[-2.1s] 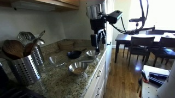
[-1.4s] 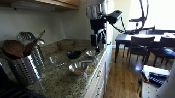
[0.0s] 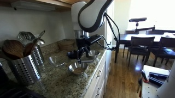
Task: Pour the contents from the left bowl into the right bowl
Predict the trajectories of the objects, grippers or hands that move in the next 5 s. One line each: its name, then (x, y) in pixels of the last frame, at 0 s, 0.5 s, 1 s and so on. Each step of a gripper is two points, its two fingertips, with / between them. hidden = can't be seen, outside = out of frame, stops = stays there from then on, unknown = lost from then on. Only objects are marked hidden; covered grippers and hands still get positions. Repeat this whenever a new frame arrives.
steel bowl: (78, 68) (78, 68) (78, 68) (78, 68) (78, 69) (75, 68) (75, 67) (77, 64) (80, 62) (81, 60) (82, 57)
brown cereal: (78, 71) (78, 71) (78, 71) (78, 71) (78, 71) (76, 71) (76, 69) (78, 67) (81, 64) (83, 62) (83, 60)
gripper: (87, 57)/(80, 63) (84, 60)/(77, 66) (84, 60)/(77, 66) (84, 61)/(78, 67) (83, 64)/(80, 67) (81, 64)/(80, 65) (80, 61)/(80, 62) (82, 60)/(81, 61) (85, 58)/(84, 58) (88, 56)/(87, 57) (88, 54)/(87, 54)

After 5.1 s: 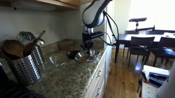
steel bowl: (83, 57) (85, 53) (89, 50) (93, 49) (97, 47) (100, 46) (102, 46) (102, 45) (102, 45) (99, 46) (97, 45)
brown cereal: (84, 59) (86, 55) (90, 52) (94, 51) (98, 49) (101, 48) (103, 48) (103, 48) (103, 47) (99, 48) (97, 47)
gripper: (88, 53)/(87, 53) (89, 49)/(89, 50) (93, 47)/(93, 47) (98, 45)/(97, 45) (102, 43)/(101, 43) (106, 41)/(105, 42) (107, 41)/(106, 42) (108, 40)/(107, 41) (107, 40)/(107, 40) (103, 41)/(103, 42) (100, 40)/(99, 40)

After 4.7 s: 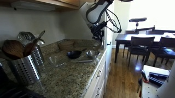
brown cereal: (98, 48) (96, 47) (96, 47) (97, 48) (98, 48) (98, 48) (97, 48) (96, 49) (95, 49) (95, 50) (94, 53)
gripper: (102, 41)/(101, 41) (99, 39)/(98, 40) (99, 39)/(99, 40) (100, 38)/(100, 39) (101, 38)/(101, 39) (101, 38)/(101, 38) (100, 38)/(100, 39) (99, 39)/(99, 40) (98, 38)/(98, 39) (97, 37)/(97, 38) (96, 37)/(96, 38)

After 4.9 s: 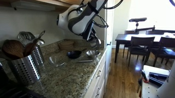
steel bowl: (95, 44) (95, 43) (94, 43) (94, 43) (92, 43) (90, 44) (85, 48) (80, 52) (76, 57) (75, 62) (76, 66)
gripper: (96, 37)/(96, 38) (96, 37)/(95, 38) (95, 36)/(95, 37) (94, 36)/(94, 37) (94, 36)/(94, 37) (92, 37)/(91, 37) (88, 41)/(87, 41) (84, 46)/(84, 47) (81, 52)/(80, 52) (80, 57)/(79, 57) (82, 59)/(80, 60)

